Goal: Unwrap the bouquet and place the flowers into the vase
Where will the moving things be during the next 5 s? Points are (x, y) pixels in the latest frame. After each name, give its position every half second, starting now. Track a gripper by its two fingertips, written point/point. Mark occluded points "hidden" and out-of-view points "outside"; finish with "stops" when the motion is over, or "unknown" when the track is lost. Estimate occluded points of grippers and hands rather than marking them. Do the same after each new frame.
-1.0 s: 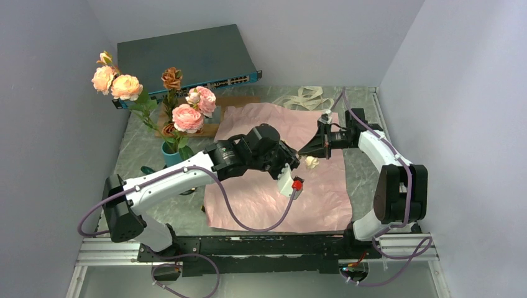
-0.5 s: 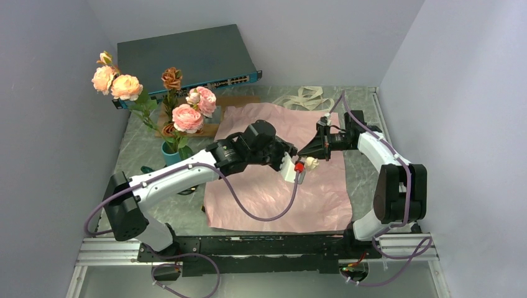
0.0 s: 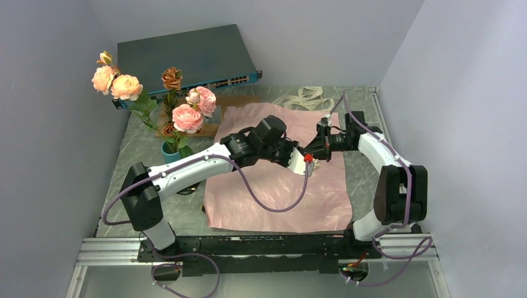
cream rose with stem: (310, 162) (296, 125) (282, 88) (269, 50) (146, 8) (84, 22) (114, 72) (128, 89) (142, 102) (155, 117) (162, 124)
robot's left gripper: (297, 151)/(297, 153) (293, 152)/(293, 152) (300, 134)/(300, 134) (267, 60)/(267, 60) (159, 13)/(159, 13) (94, 28)/(94, 28) (131, 91)/(131, 91) (142, 109)/(142, 109) (151, 117)/(151, 117) (164, 132)/(165, 132) (164, 147)/(171, 150)
robot's right gripper: (299, 154)/(299, 154) (305, 136)/(306, 145) (313, 135)/(316, 150) (313, 136)/(318, 149) (313, 133)/(318, 148) (310, 133)/(316, 147) (308, 135)/(314, 149) stops

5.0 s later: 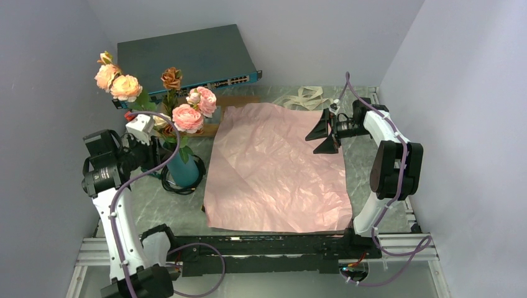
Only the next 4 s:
cream rose with stem: (162, 124) (162, 123) (163, 125) (166, 135) (168, 145) stops
robot's left gripper: (163, 149)/(172, 152) (152, 127)/(163, 132) (147, 113)/(160, 117) (154, 125)/(162, 127) (153, 131)/(168, 135) (143, 124)/(166, 128) (138, 136)/(164, 138) (134, 153)/(161, 158) (132, 173)/(161, 179)
robot's right gripper: (306, 138)/(313, 151) (306, 139)/(313, 151) (306, 139)/(314, 151) (307, 139)/(314, 153) (308, 140)/(316, 153) (312, 135)/(321, 146) (319, 138)/(333, 138) (324, 144)/(343, 142) (336, 156)/(361, 147)

